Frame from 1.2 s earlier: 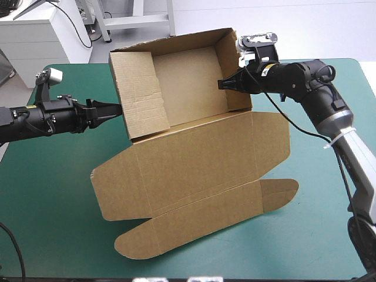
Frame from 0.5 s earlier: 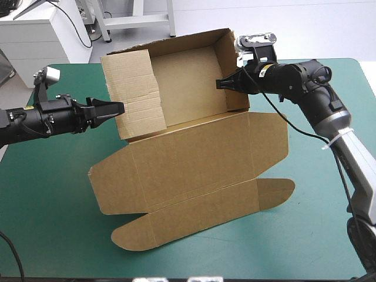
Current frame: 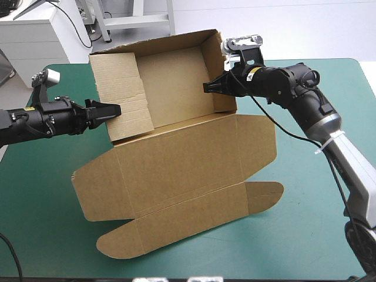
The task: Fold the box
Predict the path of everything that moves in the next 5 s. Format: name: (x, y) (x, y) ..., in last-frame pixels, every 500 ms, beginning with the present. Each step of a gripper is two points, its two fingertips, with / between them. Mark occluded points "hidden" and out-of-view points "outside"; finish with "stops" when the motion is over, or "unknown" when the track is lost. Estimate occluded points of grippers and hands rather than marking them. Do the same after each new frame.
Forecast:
brown cardboard box: (172, 147) (176, 153) (180, 159) (182, 164) (191, 180) (189, 197) (189, 197) stops
left gripper: (120, 107)/(120, 113) (124, 113)/(123, 117) (126, 117)/(125, 121) (126, 118)/(125, 121) (137, 129)/(135, 131) (143, 147)/(140, 147) (149, 147)/(145, 147) (157, 140)/(154, 140) (154, 111)/(150, 112) (123, 90)/(120, 91) (96, 143)/(93, 144)
right gripper: (222, 89)/(226, 88) (222, 95)/(225, 94) (223, 101)/(227, 100) (229, 107)/(233, 106) (239, 119)/(242, 119) (233, 141)/(236, 140) (228, 147)/(231, 146) (224, 134)/(228, 133) (229, 122)/(233, 122) (231, 119)/(235, 118) (228, 126)/(240, 124)

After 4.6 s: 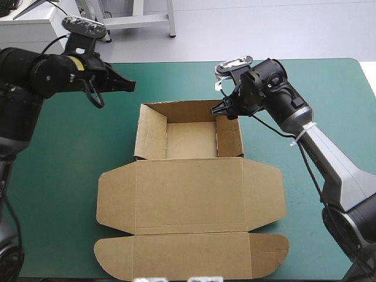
brown cardboard box: (190, 194) (190, 194) (192, 195) (230, 180) (291, 156) (304, 161) (316, 166) stops
left gripper: (114, 85)/(111, 86) (90, 164)/(87, 165) (79, 216)/(76, 217) (82, 229)/(79, 230) stops
right gripper: (231, 118)/(236, 118) (227, 129)/(241, 127) (228, 135)/(240, 133) (275, 126)/(279, 125) (344, 110)/(348, 110) outside outside outside (344, 178)/(348, 178) (317, 230)/(320, 230) (315, 233)/(318, 233)

